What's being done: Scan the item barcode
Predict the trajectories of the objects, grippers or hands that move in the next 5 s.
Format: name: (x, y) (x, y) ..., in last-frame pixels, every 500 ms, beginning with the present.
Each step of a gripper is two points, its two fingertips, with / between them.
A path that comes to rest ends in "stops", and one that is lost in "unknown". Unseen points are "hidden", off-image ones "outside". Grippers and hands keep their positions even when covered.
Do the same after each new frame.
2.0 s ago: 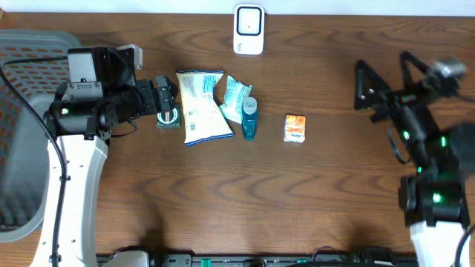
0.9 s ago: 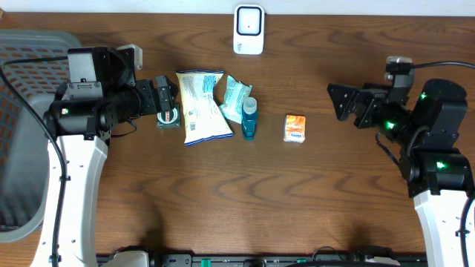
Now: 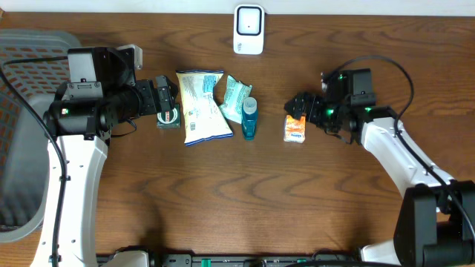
small orange and white pack: (295, 128) (295, 128) (294, 128) (283, 132) (312, 113) hidden hidden hidden (310, 131) (310, 131) hidden
robot's right gripper: (286, 109)/(312, 120) (295, 122)/(315, 128) (297, 128)/(304, 131) (288, 130)/(288, 130) (317, 112)/(317, 112) (322, 130)/(322, 130) (348, 111)/(348, 111) (320, 130)/(328, 129) (285, 107)/(298, 104) (307, 111)/(321, 110) (294, 132)/(307, 128)

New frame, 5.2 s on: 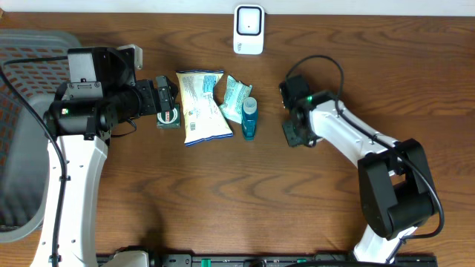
small orange and white pack: hidden hidden (292, 126) (278, 134) (278, 134) (278, 134) (278, 134) (278, 134) (278, 134) (280, 134) (293, 131)
robot's right gripper: (296, 139)/(309, 135) (307, 135)/(307, 135) (286, 114)/(286, 114) (292, 132)/(293, 132) (283, 117)/(290, 116) (265, 130)/(273, 125) (267, 126)/(274, 122) (282, 107)/(299, 101) (276, 135)/(290, 128) (269, 145)/(281, 140) (296, 134)/(306, 131)

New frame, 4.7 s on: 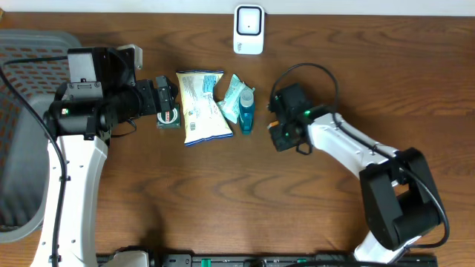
small orange and white pack: (281, 133) (301, 130) (298, 130) hidden hidden hidden hidden (318, 114) (291, 111) (281, 115) (290, 119)
robot's right gripper: (279, 139)/(288, 136) (295, 130)/(306, 127) (287, 131)/(301, 127) (292, 134)/(304, 131) (297, 130)/(297, 130) (292, 107)/(292, 107) (308, 126)/(309, 127) (322, 112)/(322, 112) (291, 107)/(291, 107) (277, 123)/(277, 123) (317, 117)/(323, 123)

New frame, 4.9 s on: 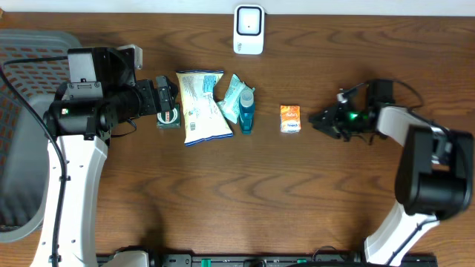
small orange and white pack: (290, 119) (290, 119) (290, 119) (288, 119) (285, 119) (284, 119) (284, 119) (287, 107) (290, 94) (285, 95) (280, 90)
robot's right gripper: (311, 119)/(314, 124) (316, 106)/(328, 112) (293, 116)/(322, 123) (300, 115)/(309, 117) (291, 117)/(301, 119) (289, 109)/(302, 113) (285, 117)/(285, 117) (301, 98)/(301, 98) (290, 93)/(290, 93) stops

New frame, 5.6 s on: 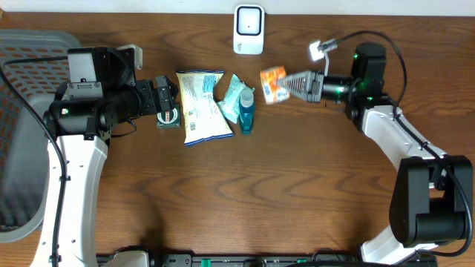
small orange and white pack: (275, 85) (285, 30) (287, 6) hidden hidden hidden hidden (414, 53) (459, 81) (473, 114) (474, 120)
robot's right gripper: (279, 80)/(279, 80) (286, 29)/(286, 29) outside outside (248, 4)/(248, 4) (259, 11)/(259, 11) (300, 8)/(300, 8) (410, 38)/(410, 38) outside outside outside

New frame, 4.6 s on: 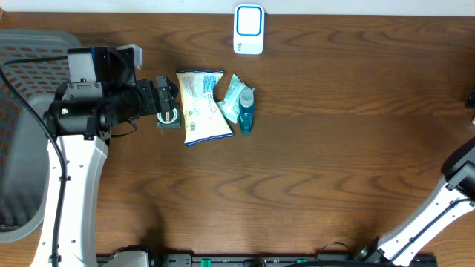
teal bottle with clear cap: (246, 112) (246, 112) (246, 112) (246, 112) (246, 112) (246, 112) (246, 112) (248, 112) (254, 109) (267, 103) (284, 116)
robot's right gripper: outside (462, 25)/outside (328, 15)/(342, 8) (243, 56)/(276, 54) (231, 86)/(263, 83) (235, 95)/(263, 95) (239, 100)/(259, 101) (242, 103)/(258, 104) (249, 100)/(259, 99) (267, 92)/(277, 93) (284, 102)/(293, 107)

